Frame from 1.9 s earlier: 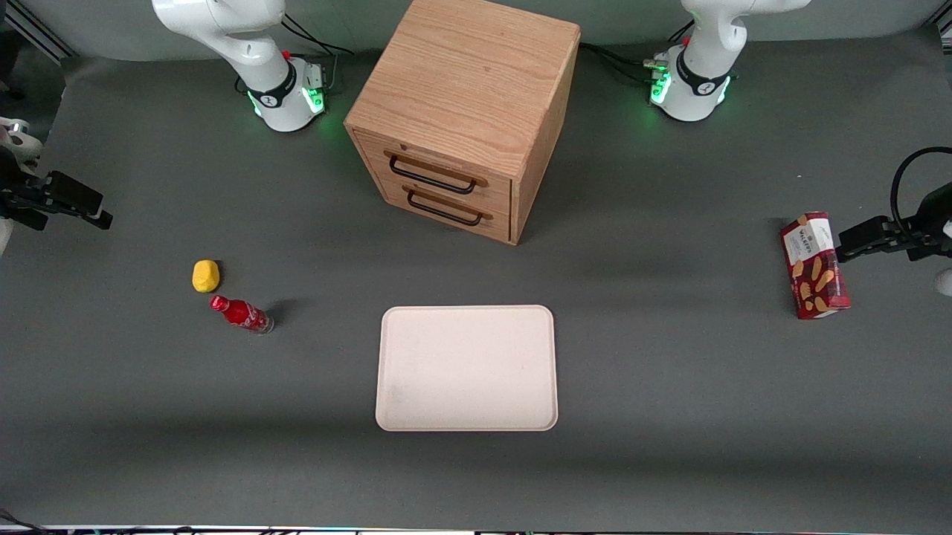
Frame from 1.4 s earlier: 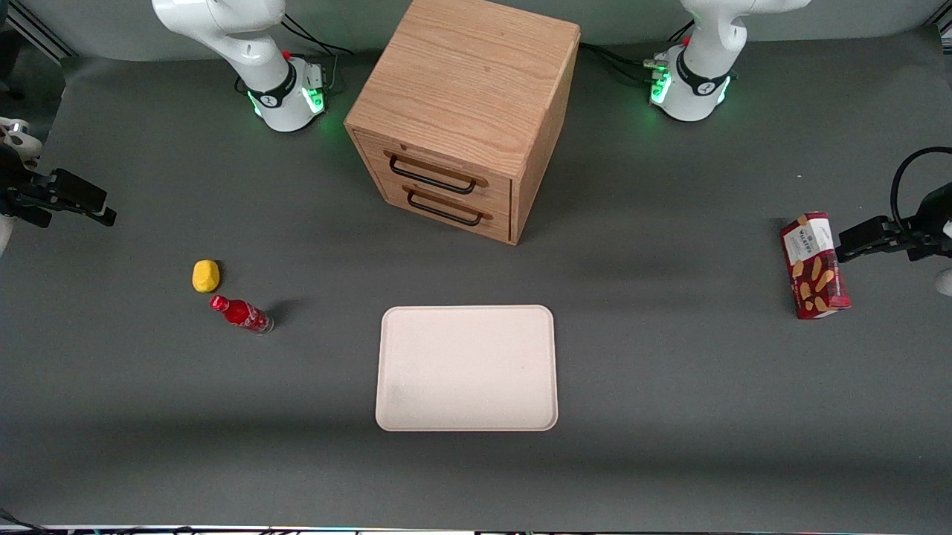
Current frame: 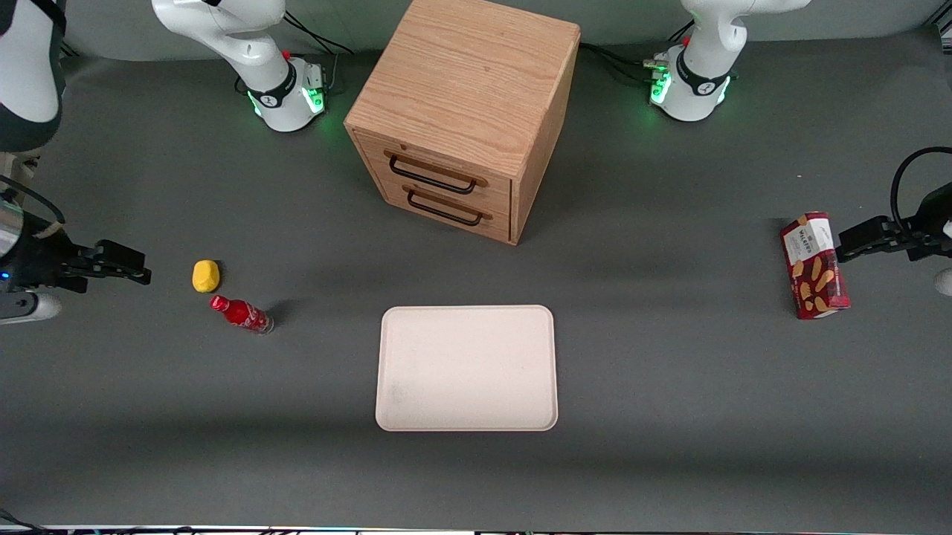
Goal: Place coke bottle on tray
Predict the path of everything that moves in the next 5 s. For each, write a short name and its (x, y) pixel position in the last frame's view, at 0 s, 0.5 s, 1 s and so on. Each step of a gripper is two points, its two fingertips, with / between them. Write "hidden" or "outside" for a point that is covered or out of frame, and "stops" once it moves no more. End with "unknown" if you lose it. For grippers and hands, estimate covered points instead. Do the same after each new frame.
red coke bottle: (244, 315) (244, 315) (244, 315) (244, 315) (244, 315) (241, 313) (219, 298) (180, 265) (241, 262) (303, 259) (346, 282)
gripper: (89, 287)/(148, 279) (147, 312)/(198, 305) (192, 316)/(236, 311) (201, 310)/(244, 306) (201, 310)/(240, 306) (217, 309)/(231, 308) (187, 301)/(203, 299) (117, 255)/(136, 252) (103, 230)/(124, 227) (245, 249)/(266, 248) (320, 257)/(340, 258)

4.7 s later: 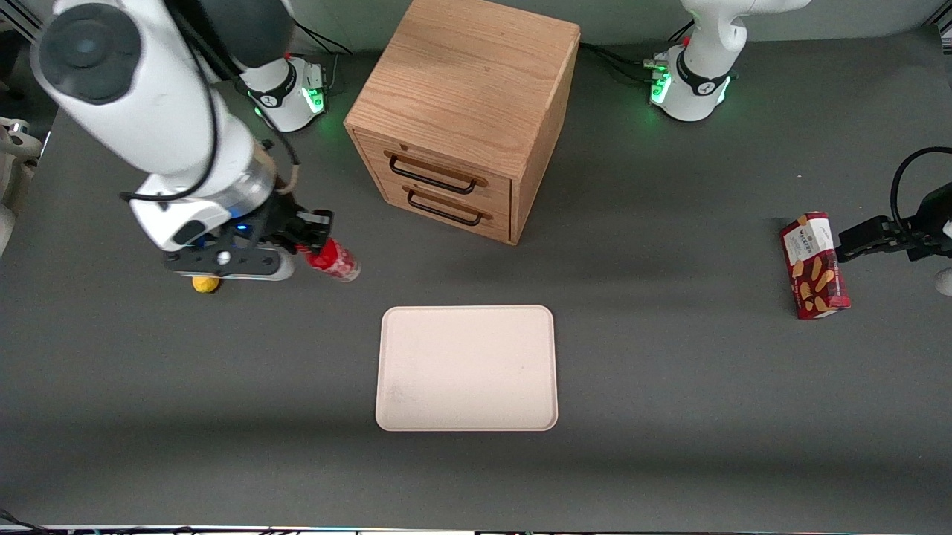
red coke bottle: (329, 257) (358, 299) (383, 342) (396, 371) stops
gripper: (298, 248)/(318, 249) (327, 277)/(347, 279) (357, 344)/(375, 346) (374, 372)/(390, 374) (380, 377)/(395, 379) (371, 376)/(402, 380) (321, 320)/(372, 328) (254, 230)/(313, 240) (163, 224)/(226, 229) (77, 221)/(140, 220) (79, 223)/(138, 219)

